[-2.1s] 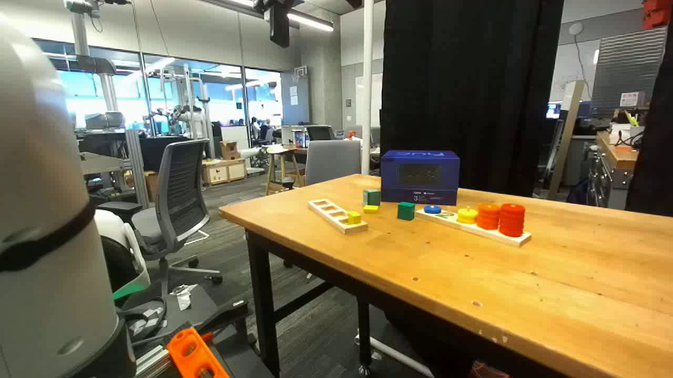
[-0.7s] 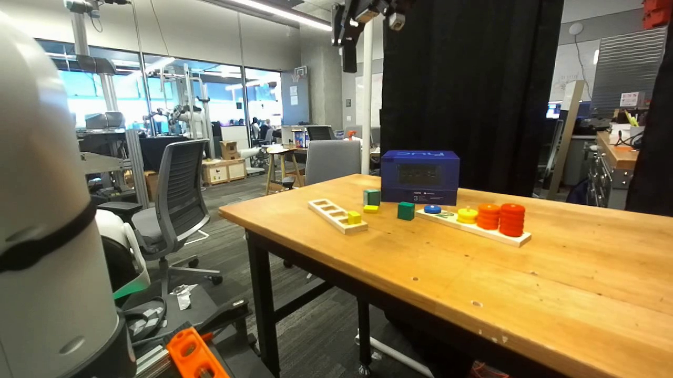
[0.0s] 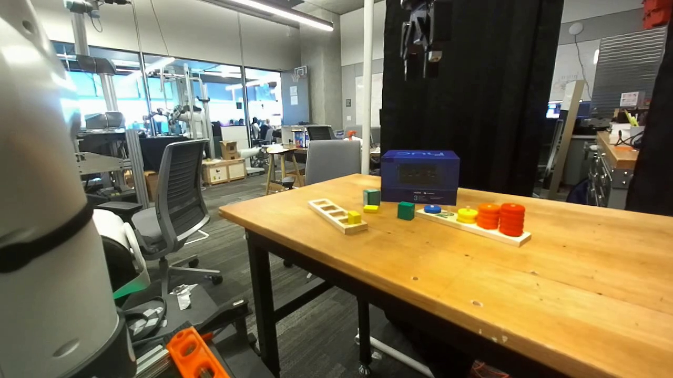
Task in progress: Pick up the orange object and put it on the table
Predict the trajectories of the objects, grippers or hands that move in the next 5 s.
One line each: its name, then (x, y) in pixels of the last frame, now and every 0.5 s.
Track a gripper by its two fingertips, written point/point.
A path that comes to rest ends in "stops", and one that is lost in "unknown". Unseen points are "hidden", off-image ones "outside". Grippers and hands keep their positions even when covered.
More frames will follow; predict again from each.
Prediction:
gripper: (432, 78)/(413, 81) (455, 104)/(450, 104) (461, 140)/(471, 134) (464, 175)/(480, 167) (469, 188)/(487, 180) (472, 197)/(490, 190) (472, 209)/(490, 203) (478, 212)/(496, 206) (484, 216)/(493, 213) (487, 216)/(494, 213) (488, 208)/(495, 205)

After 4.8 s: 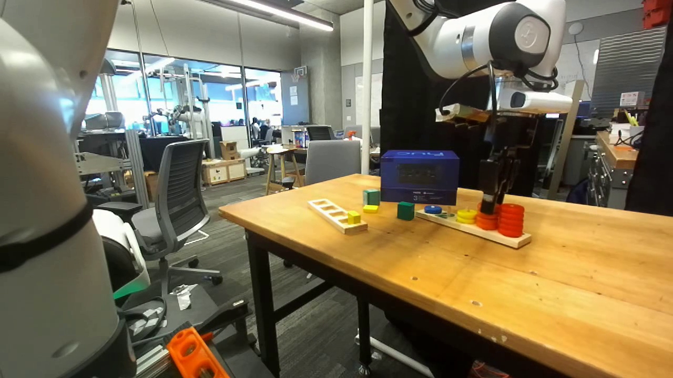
orange ring: (489, 208) (486, 185) (466, 170) (444, 157) (412, 172) (405, 194) (417, 207) (430, 214) (431, 220) (431, 225) (431, 228)
gripper: (488, 213)/(495, 210) (487, 192)/(493, 190) (482, 179)/(488, 177) (446, 162)/(446, 160) (412, 175)/(406, 172) (409, 204)/(401, 199) (421, 215)/(413, 209) (437, 221)/(428, 214) (442, 220)/(428, 209) (445, 215)/(426, 200) (434, 149)/(411, 146)

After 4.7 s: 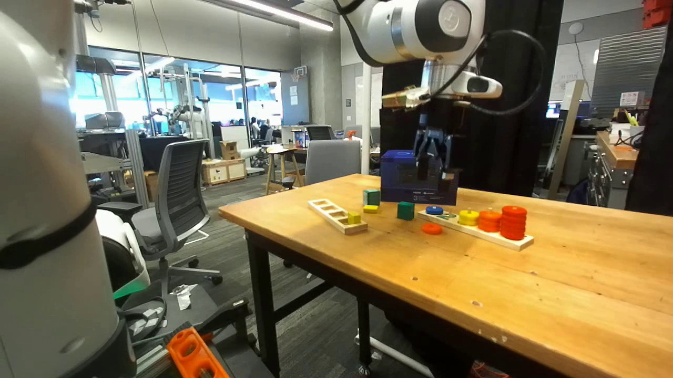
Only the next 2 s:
gripper: (443, 192)/(422, 181) (419, 112)/(394, 115) (414, 68)/(369, 78) (420, 68)/(361, 78) (381, 69)/(325, 81)

